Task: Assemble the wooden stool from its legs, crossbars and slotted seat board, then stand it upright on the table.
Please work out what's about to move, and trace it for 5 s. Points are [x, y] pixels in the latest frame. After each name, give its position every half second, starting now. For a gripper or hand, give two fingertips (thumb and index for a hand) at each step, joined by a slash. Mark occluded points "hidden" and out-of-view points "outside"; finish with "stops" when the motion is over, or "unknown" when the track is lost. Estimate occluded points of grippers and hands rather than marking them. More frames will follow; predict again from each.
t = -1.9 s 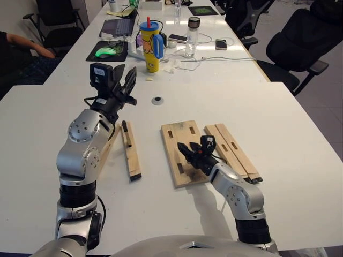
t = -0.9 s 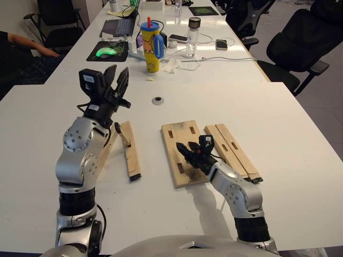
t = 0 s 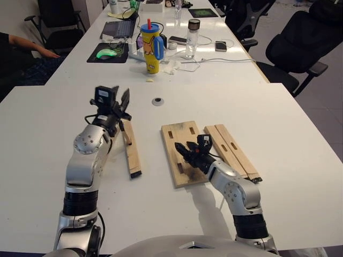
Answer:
slotted wooden seat board: [185, 153] [185, 153] [185, 152] [183, 152] [170, 152] [163, 153] [164, 153] [165, 152] stops
wooden leg with attached crossbar: [131, 147] [131, 147] [131, 147] [131, 147] [131, 147] [131, 146] [128, 145] [127, 142] [138, 117] [165, 81] [192, 102]
left gripper: [118, 86]/[129, 88] [107, 137]/[122, 147] [113, 148]/[129, 156] [119, 156]/[137, 160] [123, 157]/[140, 160] [127, 160]/[141, 164] [122, 157]/[134, 161] [120, 153]/[131, 156] [129, 132]/[141, 135] [152, 104]/[165, 109] [171, 123]/[179, 133]
right gripper: [175, 142]/[186, 141] [207, 154]/[224, 151] [204, 160]/[219, 157] [197, 165]/[211, 162] [181, 166]/[194, 163] [173, 167]/[187, 164] [174, 168]/[188, 165] [179, 162]/[193, 159] [195, 136]/[207, 133] [212, 103]/[218, 98] [217, 95]/[218, 87]

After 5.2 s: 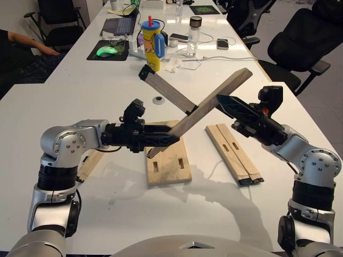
slotted wooden seat board: [167, 152] [167, 152] [167, 152] [167, 152] [167, 151] [166, 149] [164, 146] [161, 144] [158, 141] [158, 138] [159, 137]
wooden leg with attached crossbar: [194, 109] [193, 115] [211, 110] [233, 102] [220, 114] [208, 121] [195, 128] [187, 132] [181, 132] [179, 127] [181, 125]
left gripper: [171, 128]/[180, 139] [171, 129]/[177, 138] [172, 141]/[177, 152] [174, 162]/[179, 176] [174, 165]/[176, 182] [173, 163]/[173, 180] [172, 161]/[171, 178] [173, 159]/[172, 176] [174, 160]/[175, 177] [163, 165]/[168, 182] [150, 155]/[157, 170]
right gripper: [215, 106]/[217, 95] [212, 106]/[212, 100] [227, 98]/[228, 94] [248, 91]/[250, 86] [235, 104]/[233, 96] [219, 114]/[217, 103] [204, 123]/[201, 111] [193, 129]/[191, 116] [188, 132]/[187, 118] [191, 135]/[193, 117] [222, 91]/[227, 78]
human hand: [58, 52]/[60, 55] [58, 52]/[60, 55] [57, 52]/[59, 55] [58, 52]/[60, 55] [58, 52]/[60, 55] [57, 52]/[59, 55] [57, 52]/[58, 56] [56, 55]/[55, 60] [53, 58]/[50, 64] [47, 55]/[44, 61] [48, 55]/[46, 61]

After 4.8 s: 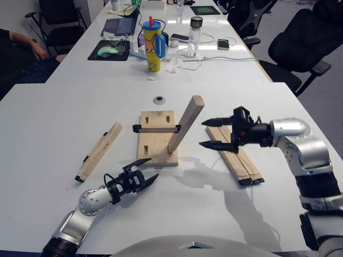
slotted wooden seat board: [158, 138] [160, 136] [169, 133] [174, 134] [176, 135] [176, 136] [175, 136] [174, 136] [171, 131] stops
wooden leg with attached crossbar: [180, 126] [182, 124] [182, 138] [188, 135] [193, 129] [192, 129] [190, 129] [189, 129] [193, 122] stops
left gripper: [152, 158]/[159, 173] [148, 152]/[155, 165] [152, 149]/[159, 162] [156, 147]/[164, 160] [159, 146]/[167, 159] [158, 147]/[167, 159] [157, 147]/[166, 159] [157, 147]/[165, 160] [159, 149]/[168, 162] [161, 150]/[172, 161] [166, 152]/[180, 166]
right gripper: [199, 143]/[202, 124] [248, 30]/[256, 26] [194, 89]/[201, 88] [188, 60]/[197, 58] [206, 15]/[215, 14] [207, 77]/[213, 73] [199, 158]/[204, 151] [174, 172]/[179, 168] [183, 162]/[188, 157] [210, 147]/[219, 142] [220, 155]/[236, 149]
human hand: [46, 55]/[43, 60] [50, 56]/[48, 61] [52, 57]/[50, 62] [53, 56]/[52, 61] [55, 56]/[53, 62] [55, 59]/[53, 64] [53, 60]/[51, 65] [52, 60]/[49, 65] stops

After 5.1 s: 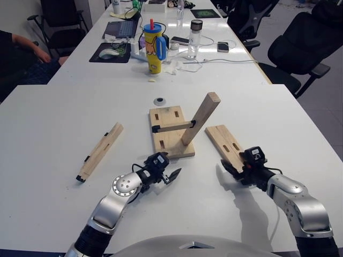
slotted wooden leg: [227, 155] [227, 155] [225, 155] [220, 154] [229, 114] [223, 93] [199, 101] [189, 112] [188, 125] [169, 128] [138, 124]
left gripper: [167, 153]/[182, 168] [167, 152]/[181, 167] [168, 151]/[182, 167] [166, 157]/[176, 176] [165, 132]/[174, 152] [168, 100]/[177, 117] [175, 80]/[182, 93] [178, 80]/[183, 91] [178, 94]/[182, 103] [163, 102]/[166, 111] [136, 106]/[141, 116]
right gripper: [221, 160]/[239, 153] [215, 164]/[236, 156] [212, 162]/[233, 156] [212, 158]/[227, 153] [224, 121]/[238, 118] [224, 106]/[235, 101] [211, 120]/[215, 110] [205, 131]/[206, 119] [204, 140]/[203, 129] [192, 147]/[193, 136] [173, 151]/[179, 142]

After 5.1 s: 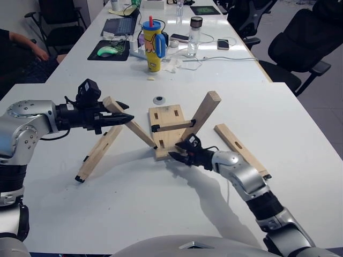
slotted wooden seat board: [171, 132] [171, 132] [173, 133] [176, 135] [180, 137] [182, 137] [183, 137] [181, 135] stops
wooden leg with attached crossbar: [195, 120] [196, 120] [198, 122] [200, 123] [205, 124] [209, 124] [211, 124] [210, 123] stops
slotted wooden leg: [130, 123] [139, 124] [145, 125] [151, 126] [159, 129] [163, 130] [165, 130] [164, 127] stops
left gripper: [129, 107]/[135, 117] [139, 109]/[143, 121] [147, 112]/[150, 125] [156, 112]/[159, 124] [164, 114]/[169, 126] [169, 114]/[174, 127] [171, 114]/[176, 126] [169, 113]/[174, 125] [139, 83]/[143, 97] [156, 72]/[159, 78] [133, 15]/[138, 17]
right gripper: [168, 153]/[175, 144] [167, 156]/[172, 146] [167, 158]/[171, 148] [169, 159]/[174, 149] [170, 145]/[177, 137] [176, 130]/[181, 125] [184, 118]/[187, 116] [182, 143]/[185, 141] [180, 148]/[183, 147] [178, 147]/[181, 146] [176, 145]/[180, 144]
human hand: [49, 56]/[47, 61] [50, 56]/[48, 61] [51, 57]/[48, 62] [54, 61]/[52, 66] [56, 63]/[54, 67] [57, 62]/[55, 67] [57, 62]/[55, 66] [54, 63]/[51, 68] stops

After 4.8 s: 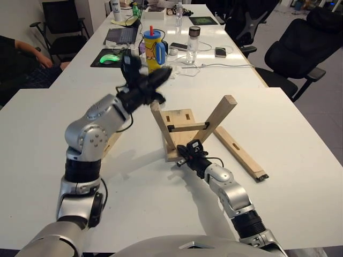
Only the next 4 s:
slotted wooden seat board: [181, 134] [180, 134] [179, 133] [175, 130] [171, 126] [167, 124] [163, 127] [160, 134] [157, 141]
wooden leg with attached crossbar: [208, 122] [208, 122] [206, 120] [201, 118] [195, 114] [188, 111] [177, 116] [162, 125] [148, 135]
slotted wooden leg: [163, 126] [162, 126] [161, 125] [155, 122] [147, 117] [141, 111] [135, 110] [128, 111] [122, 112]
left gripper: [169, 67]/[172, 69] [125, 23]/[131, 25] [128, 83]/[132, 83] [122, 117]/[126, 116] [116, 108]/[119, 108] [123, 103]/[126, 102] [128, 115]/[131, 115] [131, 137]/[133, 138] [133, 159]/[134, 161]
right gripper: [177, 146]/[180, 145] [176, 145]/[179, 144] [173, 142]/[176, 141] [183, 137]/[186, 136] [215, 133]/[218, 132] [203, 118]/[206, 116] [188, 115]/[190, 113] [177, 121]/[179, 119] [167, 128]/[168, 125]
human hand: [52, 64]/[50, 69] [51, 63]/[49, 68] [51, 62]/[48, 67] [50, 61]/[48, 65] [47, 58]/[45, 63] [49, 56]/[47, 62] stops

